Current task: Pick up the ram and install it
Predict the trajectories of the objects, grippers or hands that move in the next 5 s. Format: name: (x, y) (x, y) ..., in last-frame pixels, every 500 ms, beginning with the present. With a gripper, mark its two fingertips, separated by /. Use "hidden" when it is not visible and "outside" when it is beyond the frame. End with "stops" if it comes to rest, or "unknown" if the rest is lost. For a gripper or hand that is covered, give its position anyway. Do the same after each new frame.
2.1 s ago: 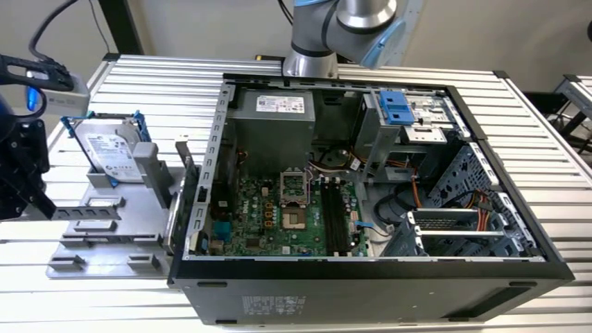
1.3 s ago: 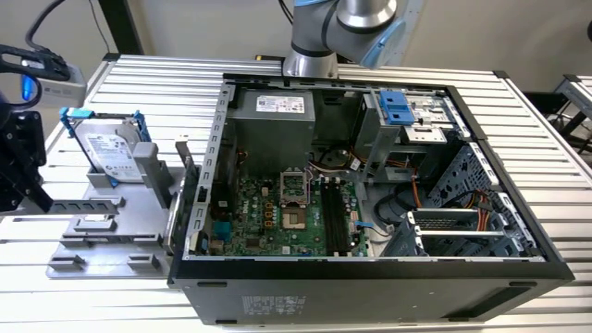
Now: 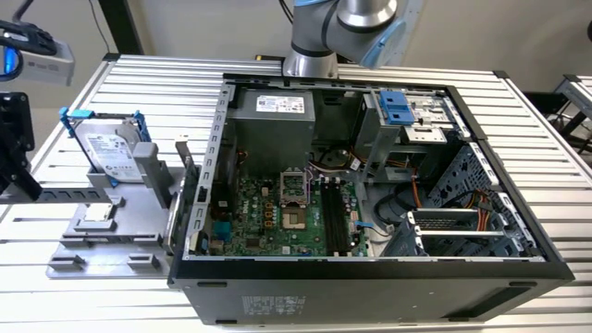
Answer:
RAM stick: (45, 195) (40, 190) (36, 185) (31, 180) (26, 176) (22, 172) (18, 169) (21, 169) (24, 169) (27, 169) (34, 169)
gripper: (27, 197)/(27, 197) (21, 190)/(21, 190) (15, 185)/(15, 185) (10, 180)/(10, 180) (5, 175)/(5, 175) outside outside outside (0, 169)/(0, 169) (8, 169)/(8, 169) (15, 169)/(15, 169)

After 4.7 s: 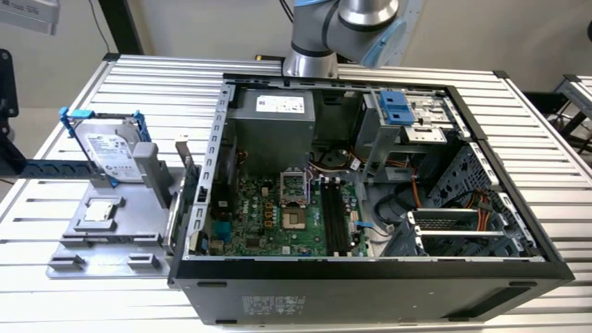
RAM stick: (29, 169) (38, 169) (45, 169) (53, 169) (61, 169) (71, 169) (79, 169) (86, 169) (96, 169) (111, 169) (127, 169)
gripper: (11, 169)/(11, 169) (18, 169)/(18, 169) (25, 169)/(25, 169) (32, 169)/(32, 169) (42, 170)/(42, 170) (55, 170)/(55, 170) (65, 170)/(65, 170) (73, 170)/(73, 170) (84, 170)/(84, 170) (98, 170)/(98, 170) (115, 170)/(115, 170)

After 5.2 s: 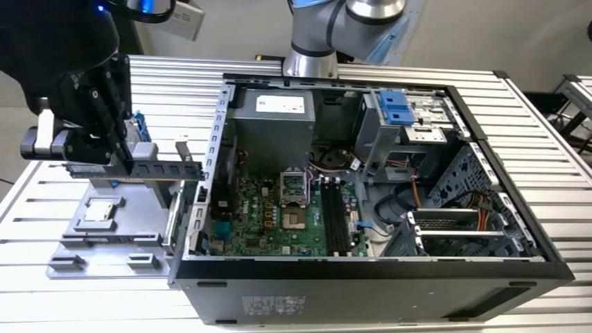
RAM stick: (134, 169) (150, 169) (165, 169) (180, 168) (197, 168) (213, 168) (228, 167) (242, 167) (256, 167) (271, 166) (285, 166)
gripper: (122, 170)/(122, 170) (139, 169)/(139, 169) (156, 169)/(156, 169) (172, 168)/(172, 168) (188, 168)/(188, 168) (202, 168)/(202, 168) (217, 167)/(217, 167) (231, 167)/(231, 167) (245, 167)/(245, 167) (259, 167)/(259, 167) (274, 167)/(274, 167)

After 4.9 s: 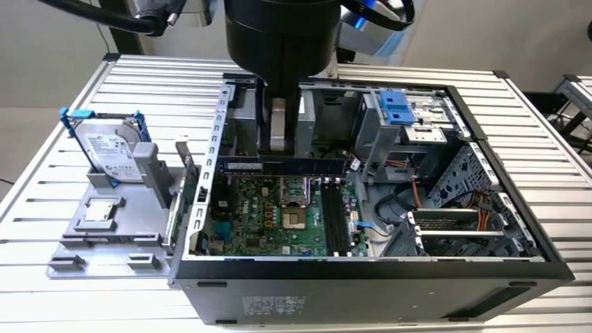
RAM stick: (282, 166) (298, 166) (314, 166) (328, 166) (342, 166) (355, 166) (369, 166) (371, 160) (370, 154) (368, 147) (367, 141)
gripper: (271, 167)/(271, 167) (286, 167)/(286, 167) (302, 167)/(302, 167) (318, 167)/(318, 167) (332, 167)/(332, 167) (345, 166)/(345, 166) (357, 166)/(357, 166) (361, 165)/(361, 165) (361, 165)/(361, 165) (360, 159)/(360, 159) (356, 145)/(356, 145)

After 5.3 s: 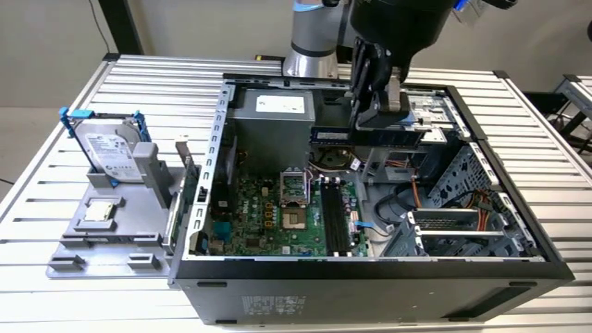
RAM stick: (366, 137) (366, 130) (365, 126) (365, 122) (365, 118) stops
gripper: (355, 138)/(355, 138) (355, 131)/(355, 131) (355, 127)/(355, 127) (355, 123)/(355, 123) (355, 119)/(355, 119) stops

